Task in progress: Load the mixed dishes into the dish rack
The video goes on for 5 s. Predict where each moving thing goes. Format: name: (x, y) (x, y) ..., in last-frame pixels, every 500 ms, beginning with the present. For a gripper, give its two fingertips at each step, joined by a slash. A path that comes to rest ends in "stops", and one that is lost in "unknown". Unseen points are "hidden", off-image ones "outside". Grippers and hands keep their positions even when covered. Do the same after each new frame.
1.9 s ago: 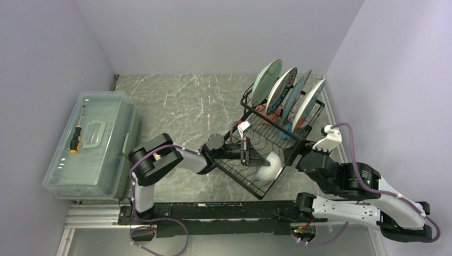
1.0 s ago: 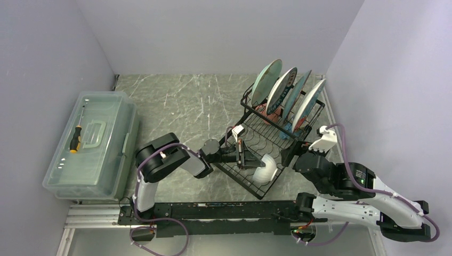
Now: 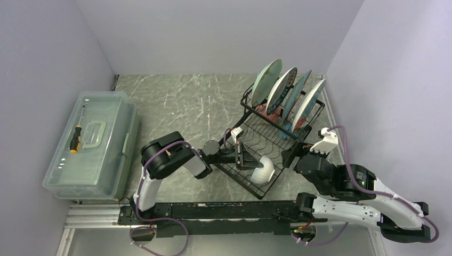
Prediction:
robot's left gripper: (263, 165)/(263, 165) (261, 168)/(262, 167) (259, 169)/(260, 168) (255, 166)/(260, 164) (235, 150)/(244, 151) (200, 145)/(212, 147) (171, 147)/(184, 146) (167, 154)/(176, 152) (168, 155)/(177, 154) (171, 154)/(173, 154) (172, 148)/(172, 148)

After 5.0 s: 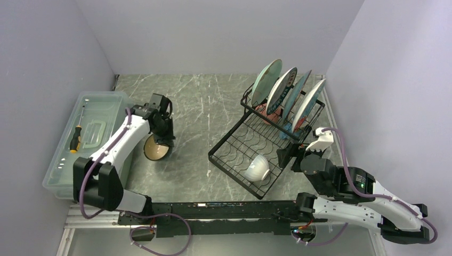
blue bowl with tan interior: (158, 147) (185, 139) (214, 137) (234, 139) (241, 143) (244, 146) (244, 149) (241, 154) (241, 157) (240, 154) (238, 152)
robot's left gripper: (172, 146)/(173, 146) (188, 133)/(188, 133) (219, 134)/(219, 134) (237, 137)/(237, 137) (242, 140)/(242, 140) (244, 143)/(244, 143) (243, 146)/(243, 146) (240, 151)/(240, 151) (240, 153)/(240, 153) (240, 150)/(240, 150) (235, 148)/(235, 148)

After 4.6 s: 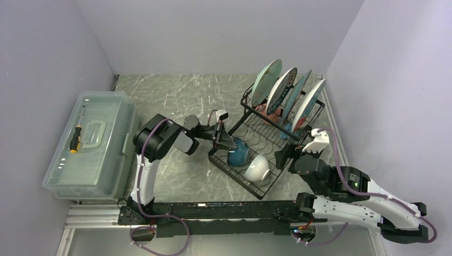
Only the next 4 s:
robot's left gripper: (237, 149)/(237, 149) (234, 149)/(234, 148) (233, 152)/(234, 149) (234, 151)/(235, 148) (230, 152)/(233, 150) (221, 151)/(226, 149) (205, 137)/(220, 140) (188, 131)/(206, 136) (174, 130)/(194, 136)
robot's right gripper: (276, 152)/(296, 153) (275, 153)/(295, 154) (275, 153)/(295, 154) (275, 153)/(294, 155) (274, 153)/(294, 155) (275, 153)/(296, 154) (275, 152)/(297, 151) (271, 148)/(294, 146) (270, 145)/(294, 143)

